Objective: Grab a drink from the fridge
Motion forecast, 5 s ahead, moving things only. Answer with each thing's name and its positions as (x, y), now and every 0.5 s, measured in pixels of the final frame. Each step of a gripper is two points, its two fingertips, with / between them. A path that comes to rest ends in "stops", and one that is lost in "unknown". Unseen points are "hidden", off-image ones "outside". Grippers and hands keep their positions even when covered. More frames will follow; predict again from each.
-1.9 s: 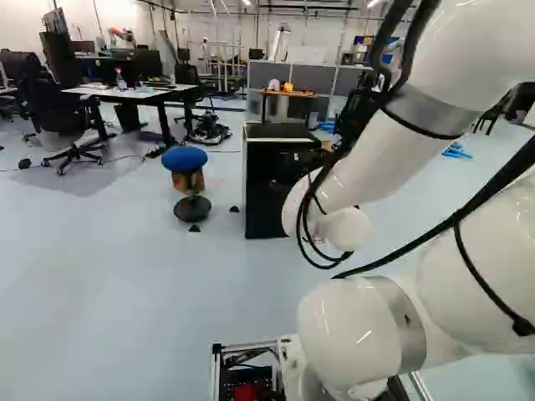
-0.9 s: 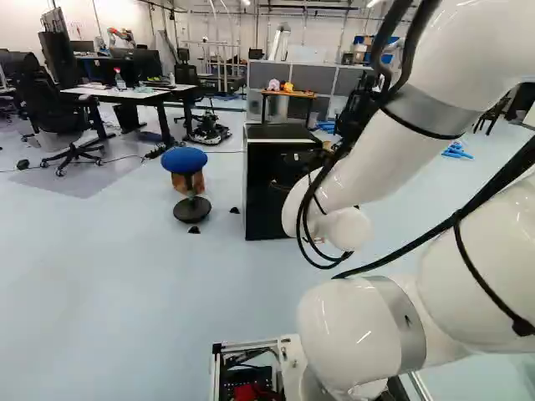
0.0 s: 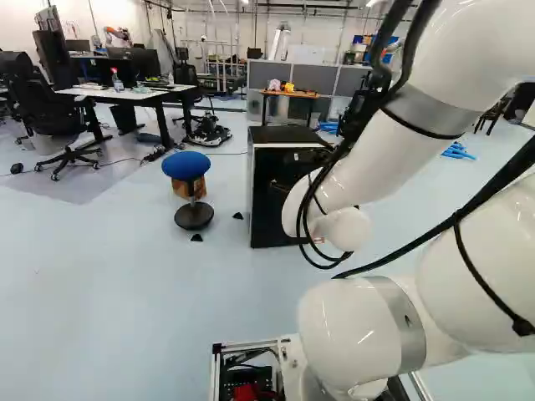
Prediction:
black mini fridge door: (288, 196) (293, 201) (298, 208) (299, 212) (300, 215) (301, 217) stops
robot's right gripper: (274, 181)/(310, 181) (274, 181)/(310, 181) (274, 181)/(310, 181) (274, 181)/(310, 181) (274, 181)/(310, 181) (274, 181)/(310, 181) (273, 181)/(309, 181) (267, 177)/(302, 179) (262, 171)/(296, 174) (262, 167)/(295, 172) (266, 166)/(298, 172)

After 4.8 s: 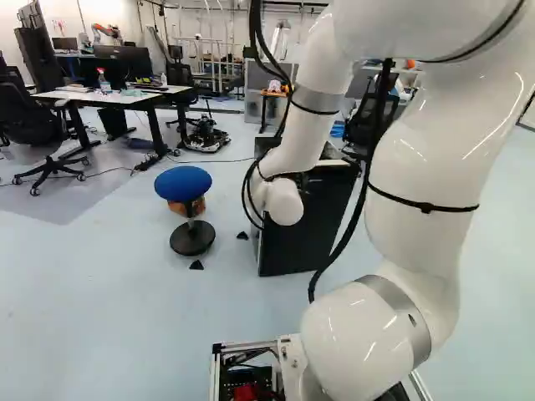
robot's right gripper: (264, 166)/(296, 172) (268, 167)/(299, 174) (269, 169)/(300, 176) (267, 173)/(297, 180) (266, 176)/(295, 182) (263, 172)/(293, 179) (264, 170)/(292, 178) (267, 170)/(296, 179) (262, 170)/(291, 179) stops

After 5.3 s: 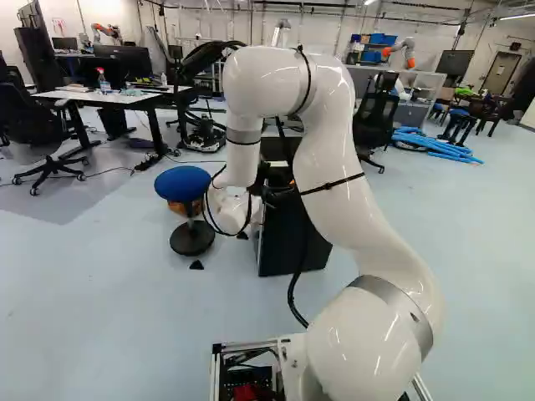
black mini fridge door: (303, 219) (303, 219) (303, 220) (305, 226) (306, 230) (307, 230) (308, 233) (312, 238) (317, 243) (322, 247) (329, 249)
robot's right gripper: (264, 171)/(292, 181) (268, 171)/(295, 183) (271, 172)/(298, 185) (276, 174)/(302, 188) (281, 177)/(307, 191) (287, 180)/(313, 196) (293, 183)/(320, 200) (300, 187)/(328, 204) (308, 195)/(339, 213) (321, 202)/(352, 222) (335, 207)/(365, 231)

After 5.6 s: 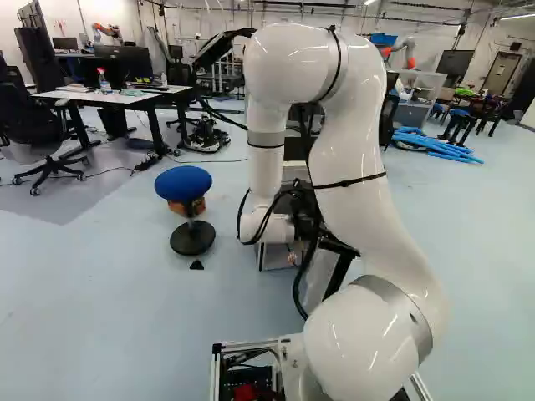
black mini fridge door: (337, 252) (345, 254) (353, 254) (359, 253) (365, 251) (372, 250) (378, 247) (384, 244) stops
robot's right gripper: (352, 214)/(376, 244) (365, 218)/(381, 252) (371, 219)/(380, 253) (380, 217)/(382, 251) (390, 216)/(387, 248) (402, 215)/(394, 247) (413, 216)/(400, 245) (419, 214)/(406, 243) (424, 211)/(412, 239) (425, 206)/(423, 238) (419, 198)/(432, 231)

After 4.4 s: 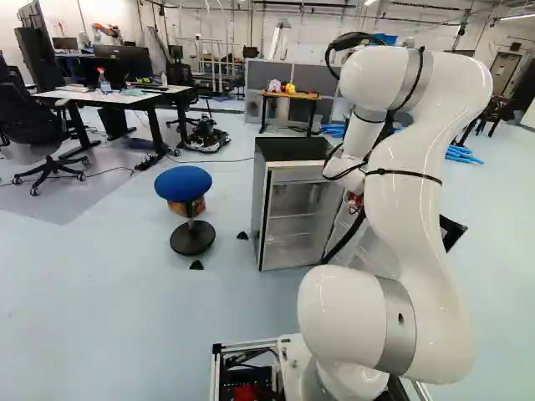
robot's right gripper: (425, 208)/(421, 239) (420, 200)/(431, 233) (409, 192)/(432, 223) (389, 187)/(421, 214) (365, 185)/(401, 207) (346, 187)/(383, 204) (347, 198)/(383, 217) (348, 204)/(384, 223) (348, 205)/(383, 225) stops

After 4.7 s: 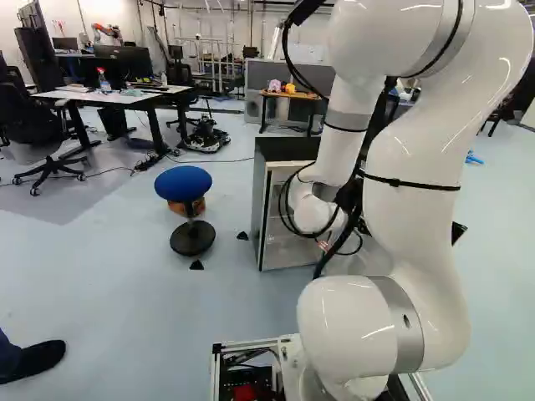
robot's right gripper: (350, 207)/(383, 229) (351, 205)/(381, 228) (348, 201)/(377, 223) (351, 198)/(379, 221) (355, 198)/(382, 221) (356, 198)/(383, 221) (357, 199)/(382, 219) (360, 200)/(380, 218) (361, 201)/(379, 217) (369, 203)/(387, 220) (373, 207)/(394, 223)

